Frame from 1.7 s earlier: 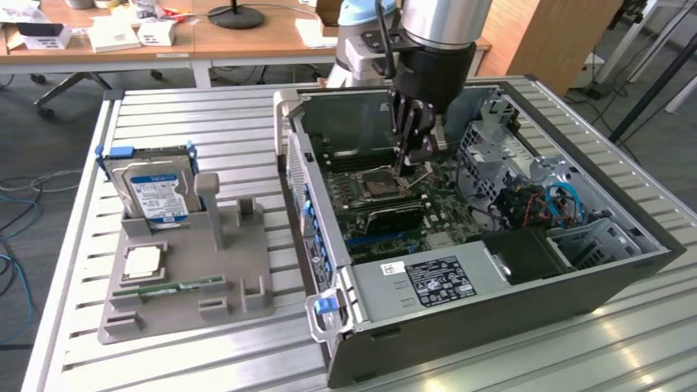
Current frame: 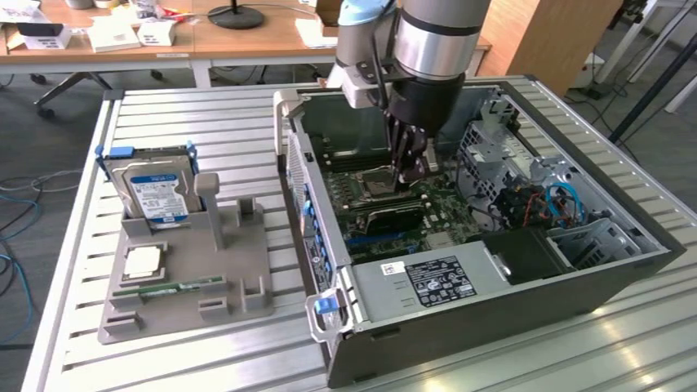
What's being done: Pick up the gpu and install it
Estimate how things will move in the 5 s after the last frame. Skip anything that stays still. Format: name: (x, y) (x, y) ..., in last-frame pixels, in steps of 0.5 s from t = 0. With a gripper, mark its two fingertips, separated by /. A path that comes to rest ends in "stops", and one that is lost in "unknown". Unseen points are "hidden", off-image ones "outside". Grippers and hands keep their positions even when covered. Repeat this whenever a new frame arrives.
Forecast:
gripper: (398, 191)/(398, 192) (397, 194)/(397, 194) (396, 194)/(396, 194) (395, 193)/(395, 193) (394, 195)/(394, 196) (393, 199)/(393, 199) (392, 200)/(393, 200) (389, 199)/(389, 200) stops

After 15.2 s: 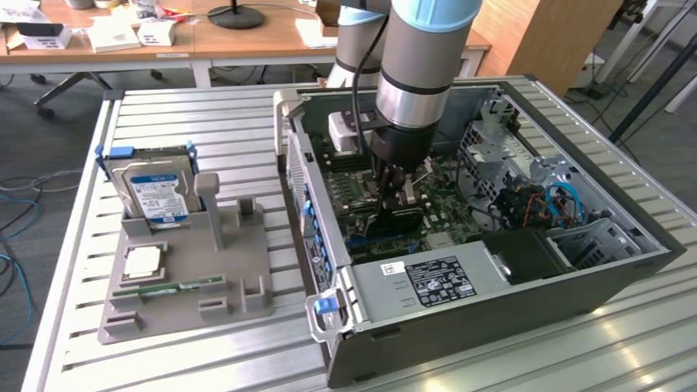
gripper: (382, 214)/(382, 214) (382, 214)/(382, 214) (382, 214)/(382, 214) (382, 214)/(382, 214) (382, 213)/(382, 213) (383, 209)/(383, 209) (385, 204)/(385, 204) (387, 197)/(387, 197) (389, 189)/(389, 189) (391, 181)/(391, 182) (393, 175)/(393, 175)

